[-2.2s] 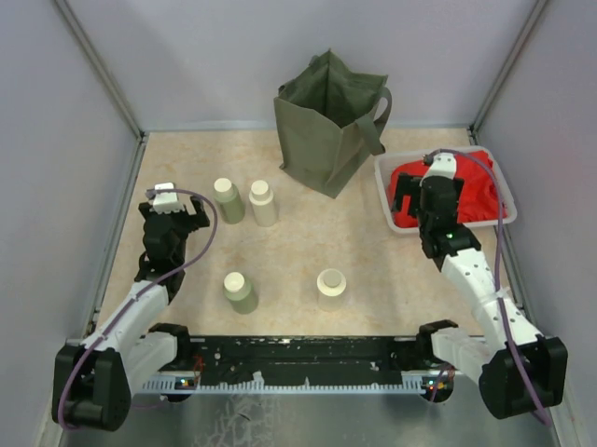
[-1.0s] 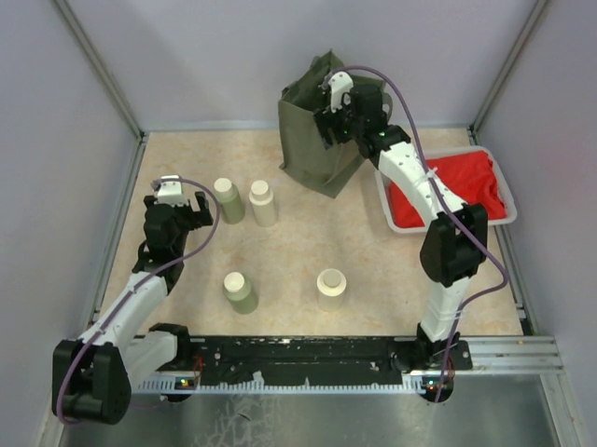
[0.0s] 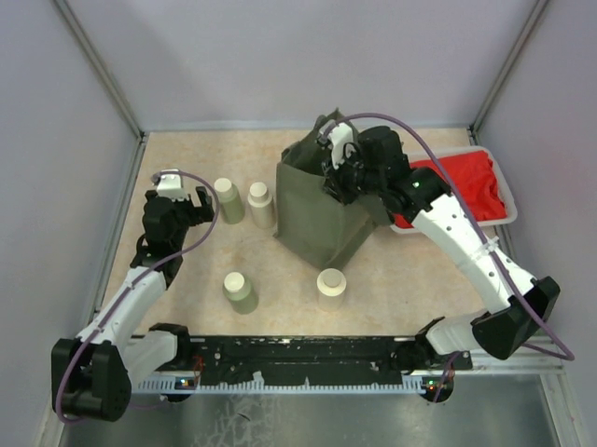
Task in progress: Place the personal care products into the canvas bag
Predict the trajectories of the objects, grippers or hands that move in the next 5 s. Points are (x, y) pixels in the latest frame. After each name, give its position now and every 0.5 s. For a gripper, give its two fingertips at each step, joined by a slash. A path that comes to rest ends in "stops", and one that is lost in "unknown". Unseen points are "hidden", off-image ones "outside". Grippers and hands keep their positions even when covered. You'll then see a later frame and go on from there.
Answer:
slim green bottle with cream cap: (229, 200) (229, 200) (229, 200) (229, 200) (229, 200) (229, 200) (229, 199) (217, 166) (216, 132) (270, 137) (318, 150)
robot's left gripper: (178, 200)/(210, 197) (180, 190)/(212, 188) (194, 178)/(225, 178) (209, 184)/(238, 185) (214, 205)/(241, 208) (214, 201)/(241, 203) (220, 196)/(242, 198) (213, 190)/(236, 192) (201, 123)/(226, 129) (255, 124)/(272, 138) (305, 135)/(320, 148)
robot's right gripper: (323, 189)/(324, 187) (315, 213)/(340, 189) (331, 178)/(365, 154) (339, 190)/(373, 169) (343, 198)/(378, 177) (344, 199)/(378, 178) (344, 201)/(378, 180) (344, 206)/(377, 186) (345, 205)/(379, 186) (345, 205)/(380, 188) (349, 202)/(385, 187)

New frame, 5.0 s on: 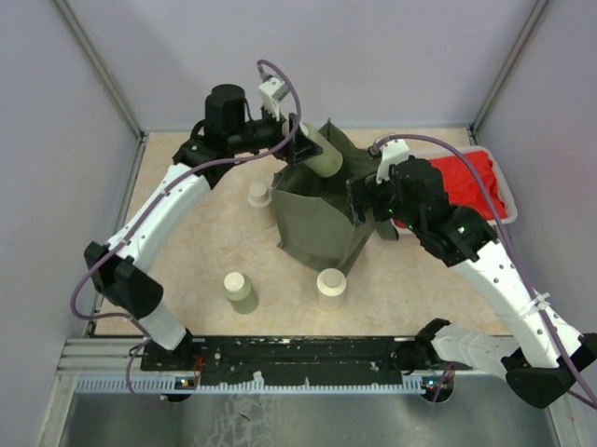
slim green bottle with cream cap: (319, 151) (340, 169) (351, 187) hidden hidden hidden hidden (351, 212) stops
robot's left gripper: (307, 136)/(322, 149) (340, 135)/(357, 152) (345, 174)/(362, 191) (348, 183)/(365, 199) (353, 193)/(369, 209) (351, 195)/(366, 211) (346, 152)/(368, 177) (241, 150)/(274, 162) (230, 179)/(260, 185) (245, 195)/(273, 201) (256, 204)/(275, 208)
robot's right gripper: (350, 202)/(386, 187) (378, 185)/(421, 176) (384, 187)/(427, 178) (385, 189)/(428, 181) (384, 191)/(427, 182) (379, 194)/(421, 184) (378, 192)/(420, 183) (374, 192)/(416, 183) (373, 195)/(414, 184) stops

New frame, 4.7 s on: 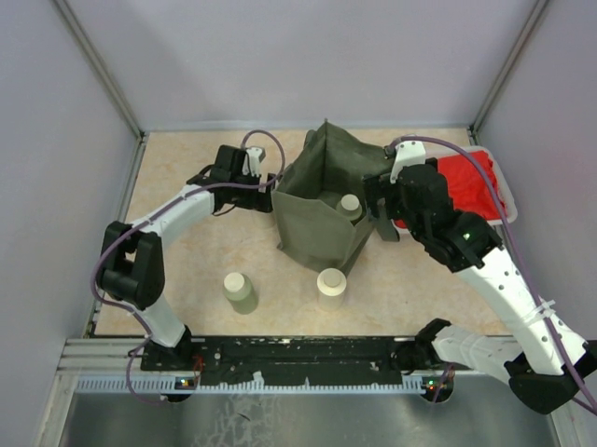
slim cream bottle: (261, 205) (263, 203) (245, 175) (273, 145) (314, 138) (334, 159) (330, 181) hidden hidden hidden (305, 212)
robot's left gripper: (249, 201)/(275, 207) (255, 203)/(276, 207) (232, 170)/(256, 175) (242, 119)/(265, 131) (309, 125)/(327, 142) (330, 147)/(347, 161) (322, 168)/(342, 181) (313, 187)/(333, 197) (318, 189)/(338, 199) (321, 184)/(346, 197) (320, 176)/(344, 192)

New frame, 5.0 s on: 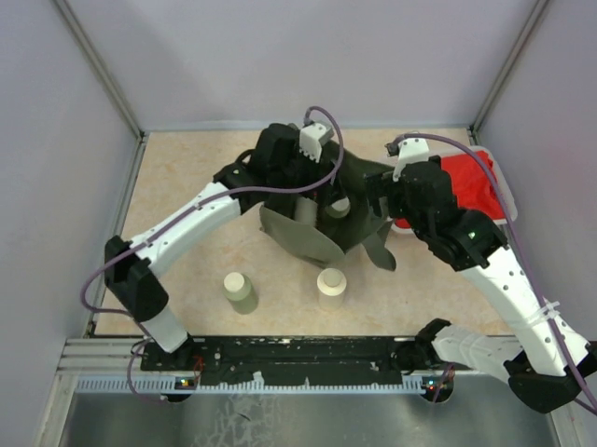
olive canvas bag: (326, 202) (302, 187) (296, 185) stops
slim green bottle with cream cap: (337, 207) (304, 186) (299, 184) stops
wide cream bottle: (331, 289) (331, 289) (331, 289) (331, 289) hidden hidden hidden (298, 224) (289, 162) (284, 167) hidden
robot's left gripper: (319, 175)/(344, 191) (289, 125)/(318, 147) (222, 122)/(261, 141) (231, 139)/(268, 157) (232, 144)/(268, 161) (229, 146)/(266, 163) (230, 148)/(267, 165) (231, 150)/(268, 167) (225, 150)/(262, 167) (218, 153)/(255, 172) (215, 154)/(252, 172)
robot's right gripper: (373, 194)/(414, 184) (368, 199)/(407, 186) (339, 251)/(369, 228) (331, 291)/(358, 267) (318, 294)/(344, 270) (321, 292)/(338, 276) (321, 289)/(340, 272) (299, 235)/(319, 212) (287, 154)/(310, 134) (277, 172)/(295, 154) (276, 191)/(292, 174)

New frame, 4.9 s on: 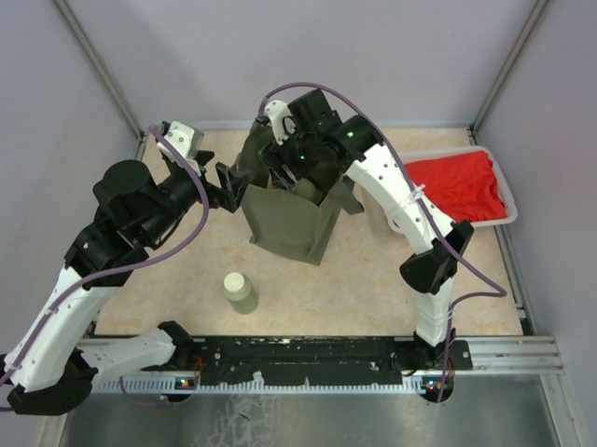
robot's left gripper: (215, 153)/(252, 172) (216, 154)/(253, 173) (220, 155)/(256, 174) (222, 156)/(258, 174) (224, 155)/(260, 174) (229, 156)/(264, 175) (232, 156)/(267, 175) (221, 151)/(258, 164) (231, 149)/(264, 160) (241, 152)/(256, 157) (250, 155)/(251, 155)
robot's right gripper: (276, 184)/(292, 166) (276, 203)/(291, 186) (281, 216)/(296, 199) (300, 230)/(315, 213) (304, 237)/(318, 220) (304, 243)/(323, 221) (301, 215)/(325, 190) (327, 193)/(360, 166) (296, 278)/(315, 241) (264, 306)/(275, 269) (238, 300)/(248, 263)

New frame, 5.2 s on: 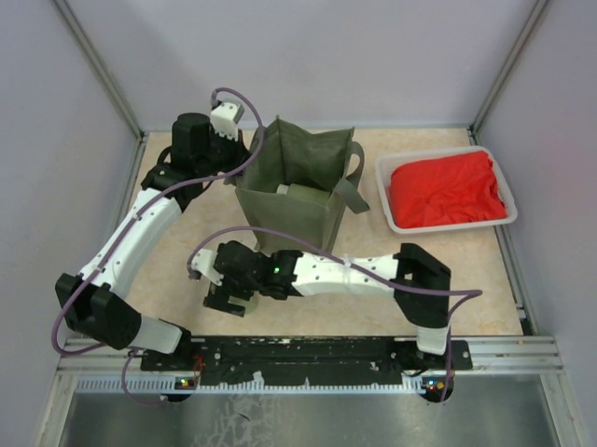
wide green bottle with cream cap: (241, 292) (241, 292) (266, 294) (299, 220) (302, 171) (305, 164) (276, 190) hidden hidden hidden hidden
robot's right gripper: (226, 304)/(234, 269) (232, 304)/(237, 279) (257, 302)/(266, 277) (289, 222)/(314, 199) (300, 174)/(326, 155) (302, 149)/(325, 131) (265, 203)/(282, 185) (254, 215)/(270, 198) (253, 218)/(269, 202) (253, 219)/(269, 205) (258, 220)/(275, 206)

